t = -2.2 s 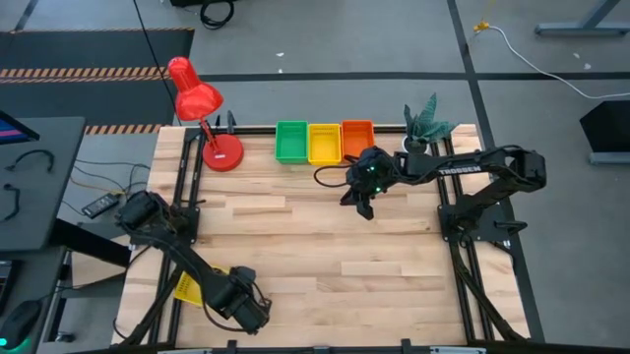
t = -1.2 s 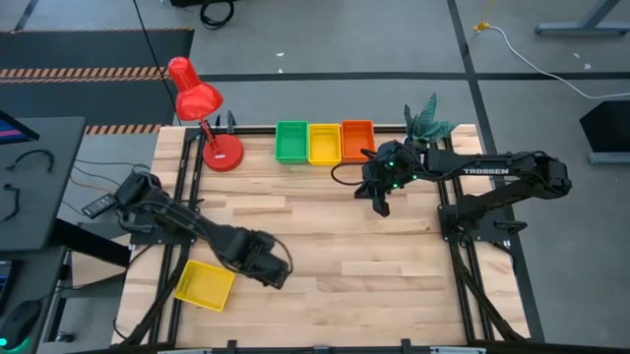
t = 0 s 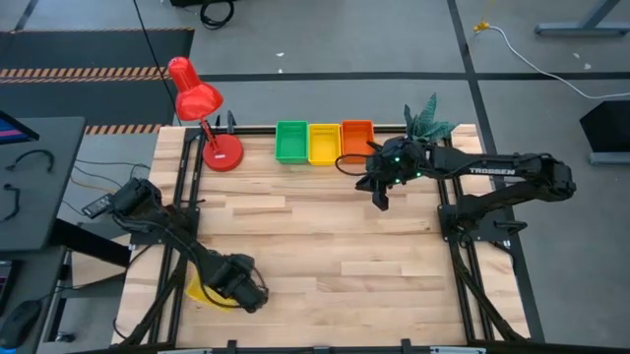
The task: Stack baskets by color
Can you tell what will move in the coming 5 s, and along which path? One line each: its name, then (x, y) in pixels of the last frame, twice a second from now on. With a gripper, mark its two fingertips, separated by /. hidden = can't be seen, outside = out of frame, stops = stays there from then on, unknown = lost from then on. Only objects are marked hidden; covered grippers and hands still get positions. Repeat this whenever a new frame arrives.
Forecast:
yellow plastic basket: (215, 286) (290, 214) (332, 119) (324, 142) stops
robot's left gripper: (241, 294)/(242, 294) (300, 230)/(300, 230) (338, 142)/(338, 142) (326, 154)/(326, 155) (326, 152)/(326, 156) (323, 157)/(326, 165) (329, 160)/(331, 164) (339, 154)/(341, 158) (335, 164)/(336, 167) (315, 187)/(316, 187) (285, 195)/(285, 195)
robot's right gripper: (355, 189)/(355, 187) (379, 177)/(379, 175) (400, 171)/(400, 171) (393, 167)/(393, 166) (377, 173)/(377, 173) (385, 188)/(386, 187) (392, 196)/(392, 196) (428, 188)/(428, 188) (409, 195)/(409, 195) (395, 205)/(395, 205) (395, 206)/(394, 204)

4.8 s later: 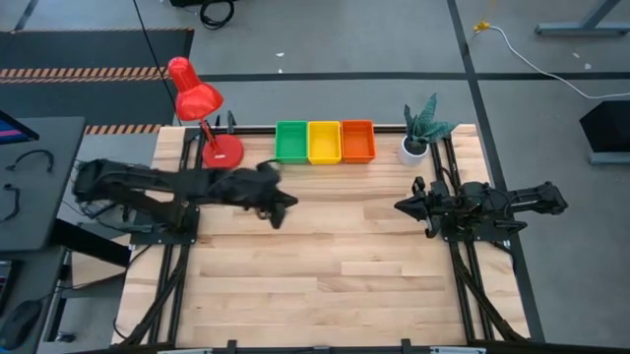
robot's left gripper: (299, 200)/(300, 200) (275, 200)/(275, 201) (265, 190)/(265, 191) (240, 187)/(240, 190) (246, 201)/(246, 204) stops

